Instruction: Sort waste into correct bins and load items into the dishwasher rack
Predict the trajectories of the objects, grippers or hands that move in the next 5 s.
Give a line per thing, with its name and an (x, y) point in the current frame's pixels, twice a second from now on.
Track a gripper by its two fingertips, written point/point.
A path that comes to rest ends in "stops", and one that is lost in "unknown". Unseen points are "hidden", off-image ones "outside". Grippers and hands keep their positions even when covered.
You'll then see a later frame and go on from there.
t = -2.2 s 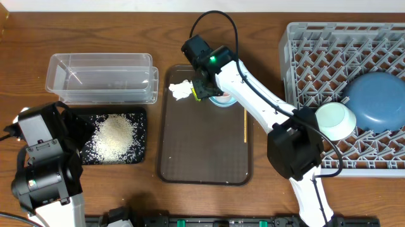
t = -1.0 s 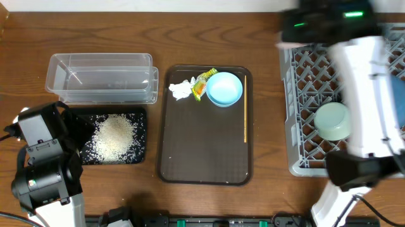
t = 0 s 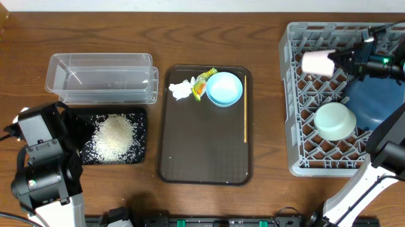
pink cup: (318, 63) (312, 71) (317, 76) (324, 85) (323, 88) stops
light blue bowl: (224, 89) (224, 89) (224, 89) (224, 89) (224, 89) (224, 89) (224, 89) (224, 89) (225, 89) (226, 90) (259, 75)
robot's right gripper: (328, 58)/(328, 58) (322, 67)/(322, 67) (331, 72)/(331, 72) (342, 92)/(342, 92) (354, 62)/(369, 76) (227, 62)/(252, 56) (199, 101)/(210, 96) (206, 101)/(213, 98) (209, 101)/(214, 99) (213, 103)/(213, 103) (228, 67)/(228, 67)

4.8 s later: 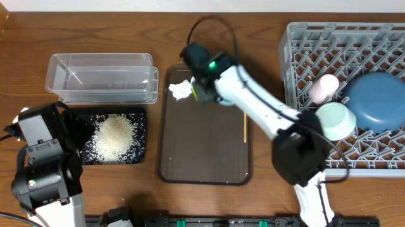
light blue bowl: (224, 88) (325, 53) (377, 39) (359, 25) (344, 36) (354, 38) (365, 45) (367, 57) (368, 57) hidden (368, 57)
robot's right gripper: (213, 89)/(213, 89) (327, 43)/(327, 43) (377, 29)/(377, 29) (354, 23)/(354, 23) (348, 32)/(348, 32) (362, 37)/(362, 37) (378, 43)/(378, 43) (388, 42)/(382, 52) (399, 24)/(396, 38) (304, 37)/(317, 43) (238, 87)/(263, 86)

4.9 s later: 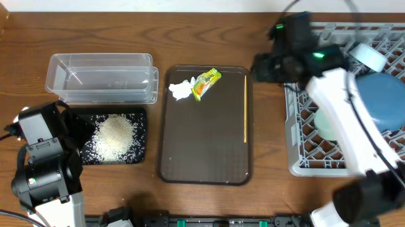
wooden chopstick: (246, 109) (246, 109) (246, 109) (246, 109) (246, 109) (246, 109) (243, 109) (242, 105) (264, 84) (302, 66) (307, 64)
robot's right gripper: (249, 74)/(270, 75) (207, 101)/(236, 95) (219, 100)/(243, 98) (234, 102)/(244, 103) (232, 106)/(248, 107) (233, 109)/(247, 109) (239, 110)/(244, 110) (236, 112)/(236, 112) (270, 79)/(270, 79) (313, 63)/(313, 63) (298, 64)/(313, 66)

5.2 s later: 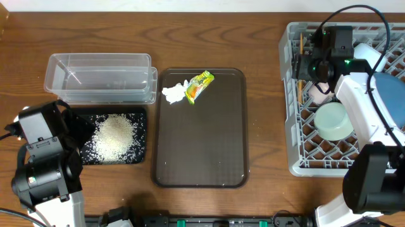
robot's left gripper: (52, 150)/(76, 121) (52, 150)/(76, 121) (52, 150)/(76, 121) (52, 150)/(76, 121) (52, 150)/(76, 121) (63, 143)/(82, 113) (137, 102)/(151, 86) (173, 84)/(205, 82) (184, 58)/(213, 61) (187, 73)/(210, 84) (185, 79)/(207, 91)
robot's right gripper: (293, 67)/(315, 70) (266, 67)/(292, 67) (221, 93)/(248, 85) (300, 94)/(336, 104) (339, 98)/(373, 116) stops

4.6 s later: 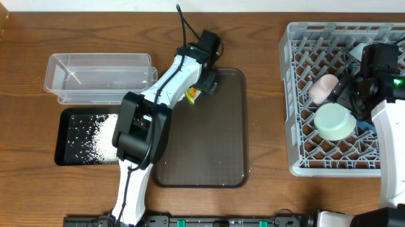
yellow snack wrapper: (199, 86) (200, 87) (202, 89) (207, 93) (209, 95) (209, 96) (211, 98) (213, 97) (211, 90) hidden hidden
crumpled white tissue: (175, 93) (176, 92) (178, 92) (185, 90) (186, 90) hidden (189, 91) stops
robot's left gripper: (186, 75)/(208, 87) (186, 81)/(207, 93) (192, 85)/(207, 94) (200, 89)/(210, 95) (197, 84)/(213, 93) (205, 86)/(220, 97) (206, 90)/(220, 101) (213, 99)/(218, 103) (206, 70)/(206, 70) (114, 44)/(118, 43) (102, 61)/(113, 50)

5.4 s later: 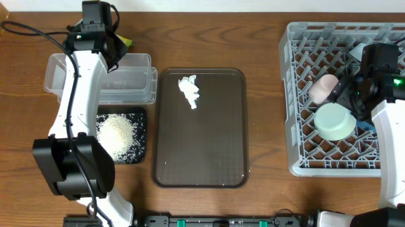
crumpled white tissue: (189, 91) (189, 91) (189, 91) hidden hidden hidden hidden hidden hidden (115, 90) (115, 90)
robot's left gripper: (106, 60)/(116, 51) (154, 60)/(167, 58) (176, 79)/(192, 79) (177, 94)/(194, 92) (190, 100)/(204, 100) (193, 99)/(194, 99) (183, 75)/(184, 75) (128, 58)/(129, 57) (106, 66)/(123, 54) (108, 46)/(130, 37) (89, 0)/outside

